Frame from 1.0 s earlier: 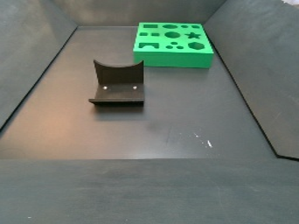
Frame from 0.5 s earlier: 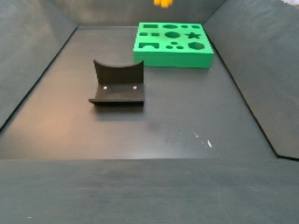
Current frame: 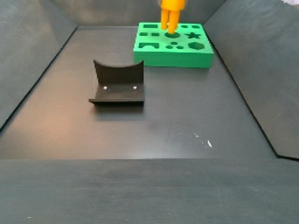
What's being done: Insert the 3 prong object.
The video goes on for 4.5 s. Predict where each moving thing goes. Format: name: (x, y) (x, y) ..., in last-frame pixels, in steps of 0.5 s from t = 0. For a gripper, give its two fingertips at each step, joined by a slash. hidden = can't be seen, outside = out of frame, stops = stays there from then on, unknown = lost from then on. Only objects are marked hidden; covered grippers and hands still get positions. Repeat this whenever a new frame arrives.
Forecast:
orange three-prong object: (172, 11) (178, 19) (179, 26) (178, 25) (176, 25) (174, 26) (174, 26) (177, 26) (181, 33) (181, 41)
robot gripper: (159, 5)/(186, 6) (165, 14)/(191, 15) (166, 21)/(192, 23) (166, 20)/(191, 25) (166, 20)/(188, 26) (166, 20)/(184, 27) (168, 20)/(184, 28) (171, 20)/(187, 28) (175, 27)/(191, 36) (176, 36)/(190, 44)

